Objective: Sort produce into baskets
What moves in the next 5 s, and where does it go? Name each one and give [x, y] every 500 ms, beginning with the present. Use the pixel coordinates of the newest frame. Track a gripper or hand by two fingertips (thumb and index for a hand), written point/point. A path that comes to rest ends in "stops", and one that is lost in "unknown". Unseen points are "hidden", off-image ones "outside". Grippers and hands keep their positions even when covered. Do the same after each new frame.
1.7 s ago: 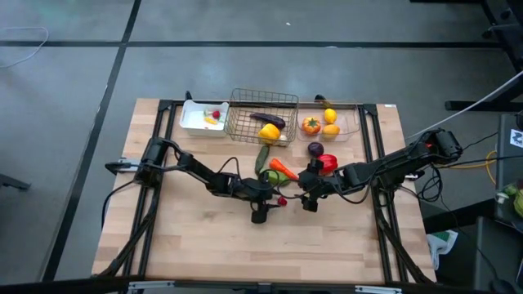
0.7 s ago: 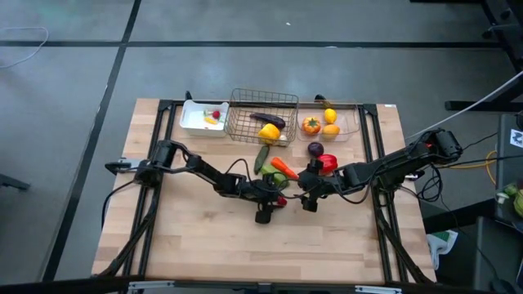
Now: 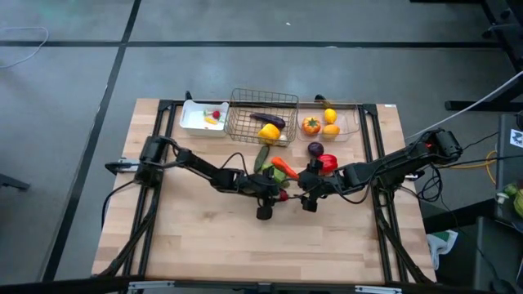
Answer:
small red radish: [282, 195] [270, 163] [244, 119] [233, 110] [224, 107] hidden hidden hidden [221, 127] stops
robot's left gripper: [286, 193]/[286, 200] [274, 162]/[274, 169] [248, 116]/[250, 122] [214, 106]/[218, 111] [210, 113]/[214, 118] [211, 116]/[216, 121] [210, 113]/[217, 120] [214, 104]/[221, 111] [217, 96]/[224, 103] [221, 99]/[228, 107] [226, 103]/[231, 111]
robot's right gripper: [294, 195]/[297, 176] [294, 195]/[297, 176] [294, 195]/[297, 176] [294, 195]/[297, 176] [294, 195]/[297, 176] [294, 195]/[297, 176] [292, 188]/[299, 169] [291, 179]/[299, 163] [293, 182]/[299, 166] [291, 180]/[296, 167] [291, 177]/[293, 171]

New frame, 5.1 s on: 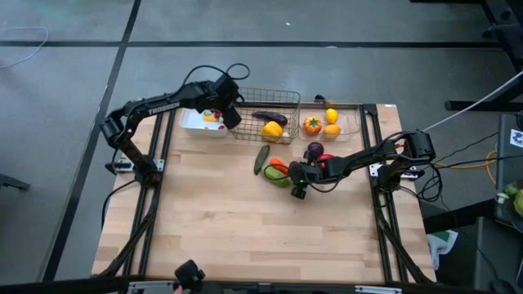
orange carrot: [284, 168] [284, 167] [280, 161] [279, 135] [272, 117] [272, 115] [271, 114] [270, 114] [270, 117] [269, 123] [268, 125]
hand on the right: outside outside outside outside outside outside outside [299, 292]/[309, 282] [299, 291]/[310, 279] [300, 289]/[312, 277] [315, 292]/[328, 279]
robot's left gripper: [226, 103]/[232, 111] [227, 104]/[233, 112] [227, 104]/[233, 112] [227, 104]/[233, 112] [227, 104]/[233, 112] [227, 104]/[233, 112] [227, 104]/[233, 112] [227, 104]/[233, 112] [227, 104]/[233, 112] [229, 98]/[235, 107] [245, 121]/[250, 130]
robot's right gripper: [292, 177]/[293, 172] [292, 176]/[293, 172] [293, 170]/[294, 166] [289, 144]/[290, 139] [282, 125]/[284, 121] [283, 122]/[285, 118] [278, 122]/[280, 118] [278, 123]/[281, 116] [280, 120]/[284, 112] [280, 106]/[284, 97] [294, 101]/[298, 92]

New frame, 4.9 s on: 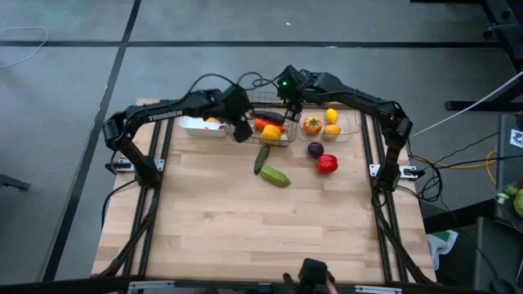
dark green cucumber: [261, 159] [261, 159] [261, 159] [261, 159] [262, 159] [263, 157] [267, 157] [268, 156] [268, 156] [268, 151] [265, 136]
robot's left gripper: [243, 116]/[248, 125] [256, 151]/[260, 160] [253, 162]/[260, 169] [255, 166]/[261, 174] [255, 166]/[261, 174] [256, 168]/[258, 171] [256, 166]/[258, 169] [257, 165]/[259, 168] [257, 165]/[259, 168] [257, 165]/[259, 168] [257, 154]/[259, 157]
robot's right gripper: [291, 102]/[295, 93] [305, 102]/[309, 92] [304, 131]/[306, 119] [303, 156]/[303, 144] [306, 163]/[306, 152] [315, 167]/[316, 156] [328, 171]/[330, 160] [329, 175]/[330, 165] [330, 172]/[332, 159] [332, 168]/[336, 149] [333, 169]/[331, 150]

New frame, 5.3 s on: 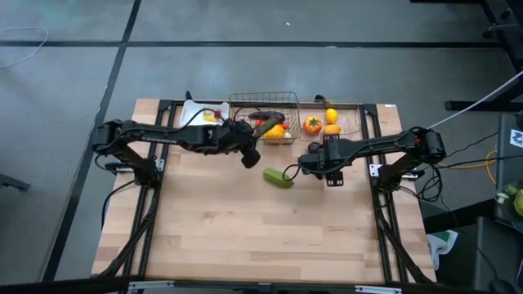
robot's left gripper: [254, 138]/[256, 142] [248, 124]/[251, 129] stops
robot's right gripper: [332, 169]/[331, 150] [331, 169]/[330, 150] [331, 169]/[330, 150] [329, 169]/[328, 150] [331, 175]/[331, 155] [329, 178]/[328, 159] [328, 173]/[329, 154] [328, 175]/[328, 156] [325, 176]/[325, 157] [324, 173]/[324, 156] [309, 160]/[311, 142]

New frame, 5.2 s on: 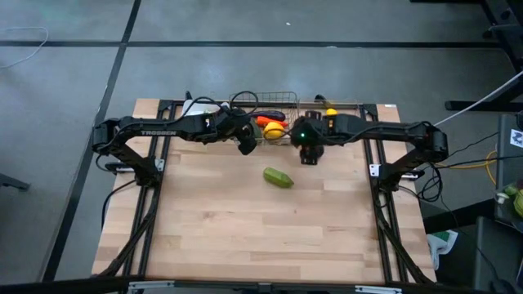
red bell pepper: hidden [282, 122] [273, 118] [269, 116] [269, 116] [269, 116] [270, 114] [275, 103] hidden [277, 106] [278, 111]
robot's right gripper: [300, 149]/[302, 131] [281, 130]/[285, 112] [276, 121]/[282, 105] [272, 122]/[277, 106] [270, 122]/[276, 106] [270, 122]/[276, 106] [270, 122]/[276, 105] [267, 108]/[275, 89] [279, 119]/[284, 97] [274, 114]/[280, 95] [273, 118]/[279, 101]

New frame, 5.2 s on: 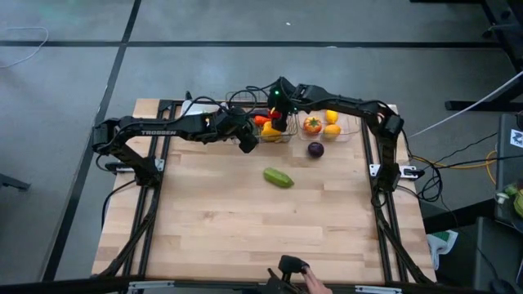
robot's right gripper: [273, 120]/[279, 103] [272, 122]/[277, 104] [286, 122]/[292, 105] [314, 136]/[321, 120] [314, 149]/[326, 137] [310, 153]/[323, 143] [308, 153]/[321, 142] [307, 154]/[321, 144] [309, 155]/[321, 146] [309, 157]/[319, 149] [304, 147]/[314, 141]

